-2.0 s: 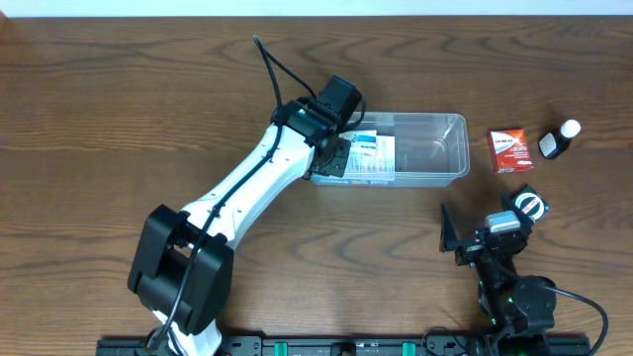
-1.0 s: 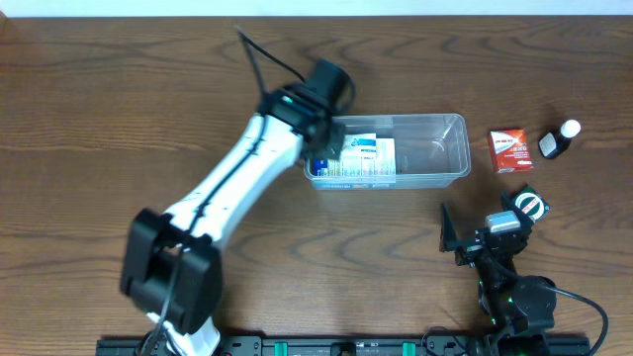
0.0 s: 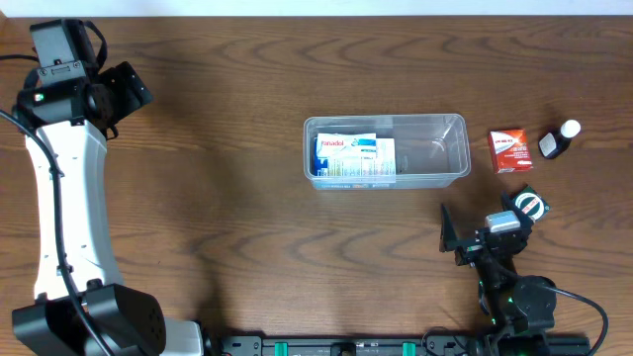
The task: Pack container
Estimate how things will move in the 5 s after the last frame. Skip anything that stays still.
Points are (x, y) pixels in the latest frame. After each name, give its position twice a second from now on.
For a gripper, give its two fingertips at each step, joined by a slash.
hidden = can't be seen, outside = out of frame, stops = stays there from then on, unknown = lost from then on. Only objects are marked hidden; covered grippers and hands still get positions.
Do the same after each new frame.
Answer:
robot's right gripper: (444, 204)/(499, 194) (444, 204)/(499, 194) (452, 198)/(509, 189) (494, 156)/(554, 151) (498, 141)/(551, 136) (496, 151)/(542, 148) (492, 145)/(538, 143) (482, 142)/(527, 139) (483, 145)/(527, 142) (483, 152)/(518, 150) (484, 152)/(513, 151)

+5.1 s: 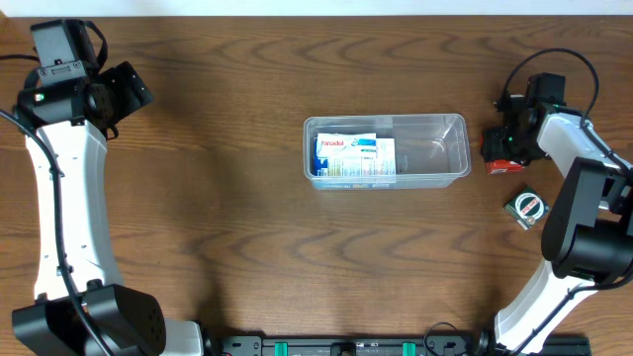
red medicine box: (503, 152) (512, 137) (479, 122) (423, 134) (411, 147) (412, 152) (414, 156) (416, 159) stops
robot's right gripper: (485, 152)/(514, 151) (499, 124)/(532, 124) (446, 110)/(480, 109) (394, 126)/(428, 124) (391, 144)/(423, 143) (396, 149)/(429, 147) (399, 154)/(432, 154) (399, 160)/(432, 160) (401, 160)/(436, 161) (443, 155)/(443, 155) (446, 157)/(446, 157)

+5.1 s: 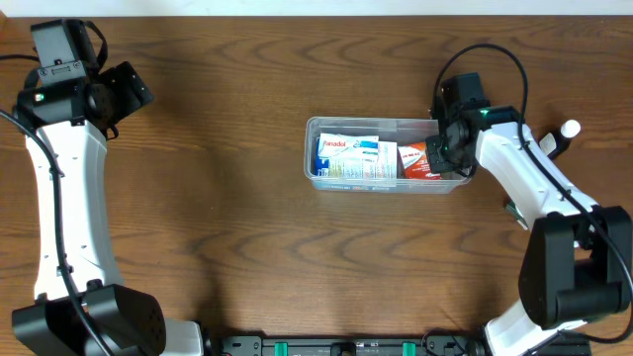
robot's right gripper: (445, 159)/(445, 159) (443, 163)/(443, 163) (438, 163)/(438, 163) (429, 159)/(429, 159) (429, 142)/(429, 142) (459, 162)/(459, 162) (452, 186)/(452, 186) (449, 186)/(449, 186) stops

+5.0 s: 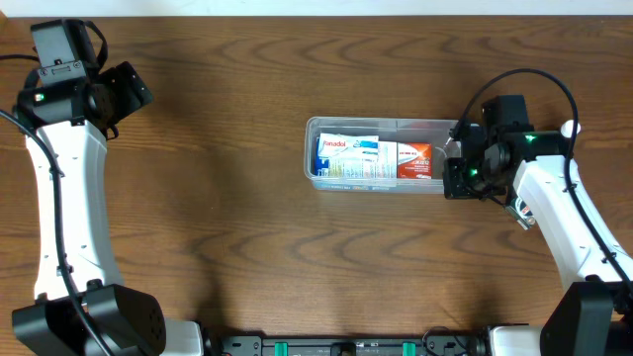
robot's right gripper: (446, 186)/(446, 186) (447, 189)/(447, 189) (443, 190)/(443, 190) (455, 183)/(456, 183) (513, 184)/(548, 198) (514, 173)/(563, 200) (513, 191)/(559, 219) (524, 187)/(567, 218) (515, 193)/(554, 225) (521, 196)/(555, 229) (518, 191)/(550, 224)

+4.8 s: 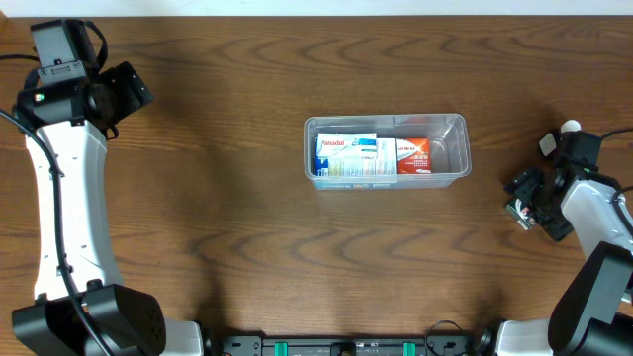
robot's right gripper: (519, 192)/(552, 225) (517, 193)/(547, 223) (515, 194)/(544, 224) (519, 198)/(542, 222) (518, 202)/(537, 220) (520, 188)/(543, 206) (467, 105)/(495, 115) (380, 115)/(407, 118) (379, 131)/(405, 133) (384, 133)/(410, 134) (379, 133)/(411, 135)

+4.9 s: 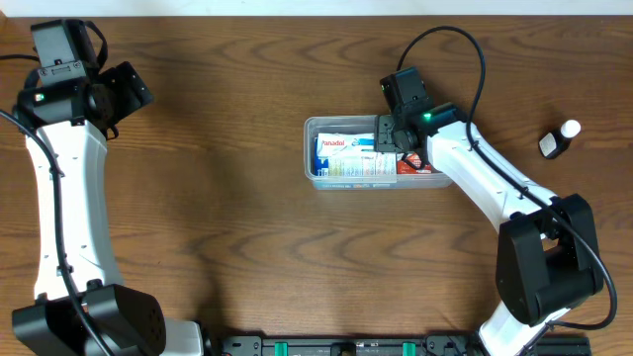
robot's right gripper: (381, 133)/(412, 135) (378, 133)/(409, 134) (410, 136)/(410, 136) (416, 137)/(416, 137) (409, 140)/(409, 140) (413, 150)/(413, 150) (414, 151)/(414, 151) (414, 150)/(414, 150) (465, 91)/(468, 92) (561, 98)/(606, 106) (584, 116)/(625, 122)

